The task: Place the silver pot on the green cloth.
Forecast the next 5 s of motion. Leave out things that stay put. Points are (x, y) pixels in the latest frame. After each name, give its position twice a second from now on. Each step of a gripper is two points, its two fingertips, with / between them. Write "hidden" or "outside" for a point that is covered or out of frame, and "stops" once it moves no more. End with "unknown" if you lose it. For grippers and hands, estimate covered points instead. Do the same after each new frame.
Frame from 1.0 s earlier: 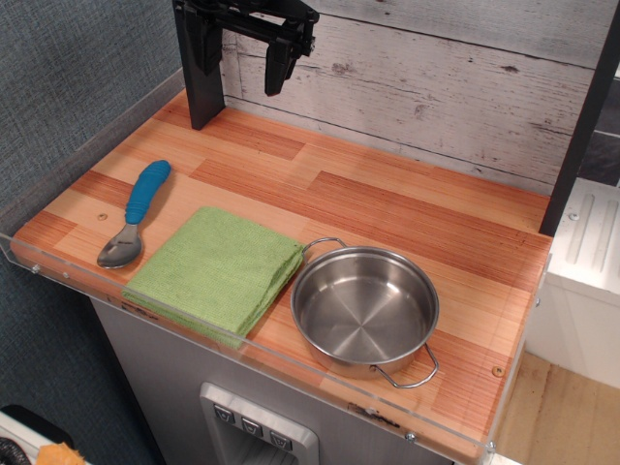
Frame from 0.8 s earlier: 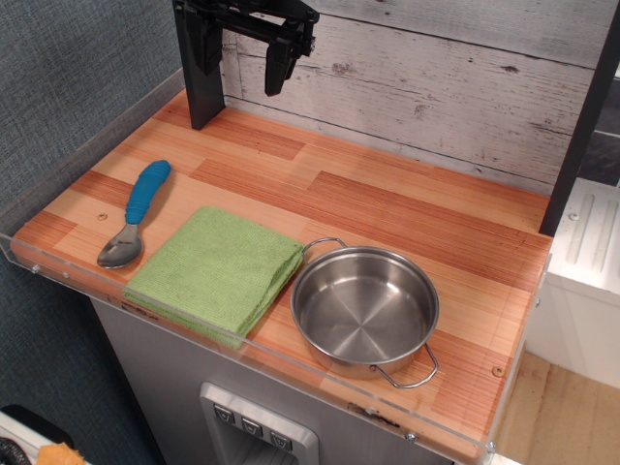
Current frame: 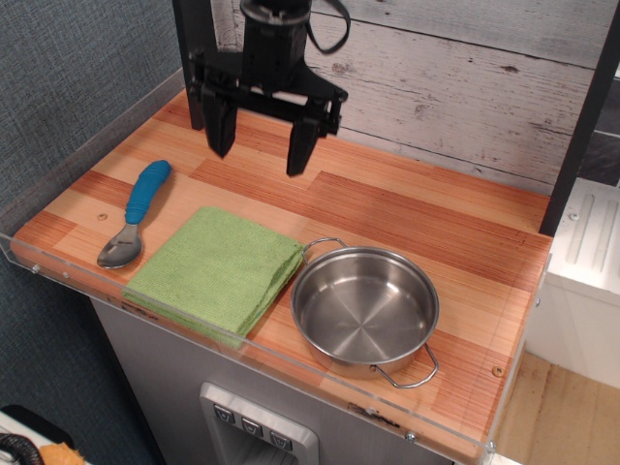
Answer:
silver pot: (365, 312) (365, 312) (365, 312) (365, 312) (365, 312) (365, 309) (347, 295) (285, 251) (231, 234) (215, 243) (206, 250)
black robot gripper: (221, 157)/(294, 175) (230, 231)/(310, 236) (256, 274)/(336, 278) (270, 301)/(345, 307) (272, 325)/(331, 330) (284, 331)/(308, 330) (266, 313)/(288, 311) (214, 281)/(231, 277) (163, 264)/(181, 259) (149, 275)/(167, 269) (139, 284)/(158, 277)

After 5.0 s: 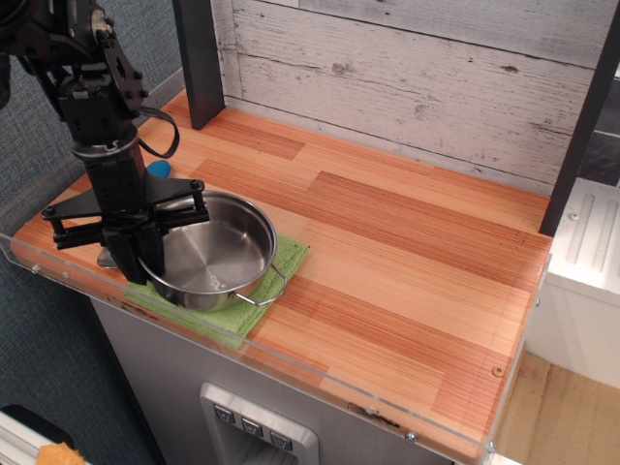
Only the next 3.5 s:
silver pot: (206, 250) (207, 256) (207, 258) (208, 258) (213, 259) stops
black robot gripper: (139, 284)/(158, 277) (116, 292)/(168, 281) (98, 273)/(178, 264) (115, 268)/(196, 259) (138, 266)/(215, 255) (142, 257)/(220, 247) (138, 208)/(221, 207) (198, 130)/(273, 150)

